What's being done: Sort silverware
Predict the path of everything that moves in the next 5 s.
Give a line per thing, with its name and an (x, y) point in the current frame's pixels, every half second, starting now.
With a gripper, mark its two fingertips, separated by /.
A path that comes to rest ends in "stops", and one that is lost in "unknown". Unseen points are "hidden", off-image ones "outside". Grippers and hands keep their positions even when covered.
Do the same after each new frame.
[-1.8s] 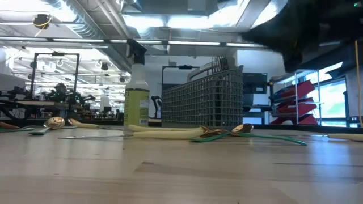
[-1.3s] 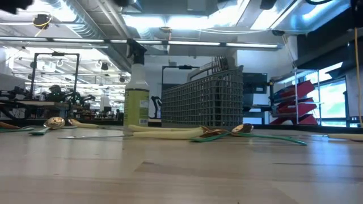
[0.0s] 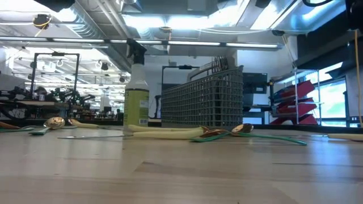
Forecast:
silver fork: hidden hidden hidden hidden hidden hidden hidden hidden hidden (217, 2) (215, 11)
robot's left gripper: outside outside outside outside outside outside outside outside outside outside (223, 1)/(223, 1)
robot's right gripper: outside outside outside outside outside outside outside (212, 17)/(212, 17) (216, 43)/(216, 44) (216, 45)/(216, 45) (217, 47)/(217, 47)

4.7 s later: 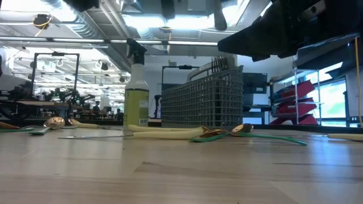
silver fork: (217, 2) (214, 17) (206, 24) (215, 34) (221, 39) (223, 46) (222, 67) (222, 84) (223, 88) stops
robot's left gripper: outside (219, 10)/(219, 10) (210, 19)/(210, 19) (222, 38)/(222, 38) (225, 45)/(225, 45) (227, 46)/(227, 46) (227, 56)/(228, 53) (224, 60)/(226, 57) (224, 54)/(227, 54) (213, 33)/(215, 36) (191, 10)/(190, 7)
robot's right gripper: (217, 46)/(217, 46) (217, 47)/(217, 48) (215, 47)/(215, 47) (215, 48)/(215, 48) (218, 53)/(217, 54) (222, 50)/(221, 50) (222, 50)/(221, 50) (233, 28)/(232, 28) (229, 37)/(229, 37) (248, 29)/(248, 29) outside

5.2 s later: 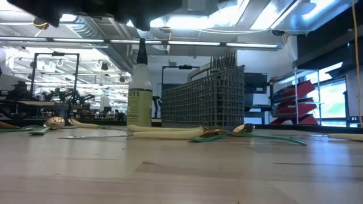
silver fork: hidden hidden hidden hidden hidden hidden hidden (224, 12) (219, 53) (216, 80) (216, 85)
robot's left gripper: (181, 2)/outside outside outside outside outside outside outside outside stops
robot's right gripper: outside outside outside outside outside outside outside outside (208, 35)/(208, 35) (216, 45)/(216, 45) (218, 53)/(221, 54)

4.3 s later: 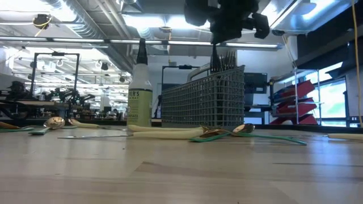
silver fork: (216, 78) (216, 83) (217, 88) stops
silver fork: hidden hidden hidden hidden hidden hidden hidden hidden hidden (357, 140) (320, 108)
robot's right gripper: (213, 42)/(213, 42) (217, 50)/(218, 50) (217, 55)/(223, 56) (227, 25)/(234, 26) (354, 30)/(341, 34) outside outside outside outside outside (310, 106)/(310, 106)

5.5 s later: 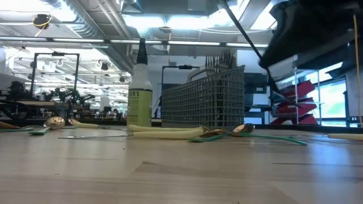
silver fork: (259, 54) (209, 23) (217, 24) (227, 35) (226, 60) (224, 72) (224, 76) stops
robot's left gripper: outside outside outside outside outside outside outside (143, 8)/(130, 2) stops
robot's right gripper: (259, 66)/(259, 66) (200, 7)/(200, 7) outside (211, 10)/(211, 10) (227, 32)/(227, 32) (223, 46)/(223, 46) (222, 51)/(222, 51) (224, 51)/(219, 49) (220, 40)/(214, 38) outside (215, 20)/(218, 22)

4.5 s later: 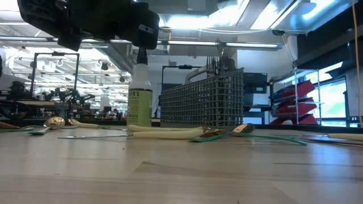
silver fork: (217, 91) (217, 91) (217, 91) (216, 91) (216, 91) (216, 90) (208, 86) stops
silver fork: (223, 76) (223, 76) (223, 76) (223, 77) (222, 78) (220, 62) (217, 57) (218, 52) (215, 63) (214, 68) (216, 75)
robot's left gripper: (143, 7)/(130, 1) (143, 7)/(130, 1) (140, 4)/outside outside outside outside outside outside outside outside outside
robot's right gripper: outside (215, 20)/(218, 22) (215, 38)/(218, 38) (213, 44)/(215, 44) (212, 43)/(213, 43) (213, 28)/(213, 28) (209, 22)/(209, 22) (208, 16)/(208, 16) (199, 33)/(199, 33) (202, 33)/(202, 33) (205, 33)/(205, 33)

